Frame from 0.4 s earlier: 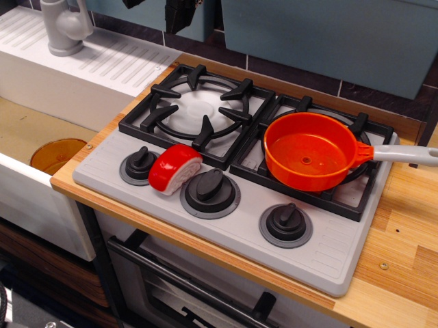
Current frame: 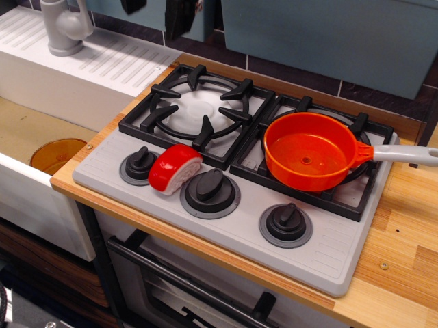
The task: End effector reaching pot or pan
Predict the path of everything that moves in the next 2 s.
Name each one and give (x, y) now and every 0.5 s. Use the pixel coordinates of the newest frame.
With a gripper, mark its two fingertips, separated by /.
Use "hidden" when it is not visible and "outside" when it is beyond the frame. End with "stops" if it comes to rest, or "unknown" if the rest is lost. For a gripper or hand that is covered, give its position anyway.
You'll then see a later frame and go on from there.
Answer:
black robot gripper: (129, 14)/(171, 39) (168, 34)/(214, 60) (199, 58)/(245, 84) (229, 82)/(277, 108) (248, 96)/(296, 123)

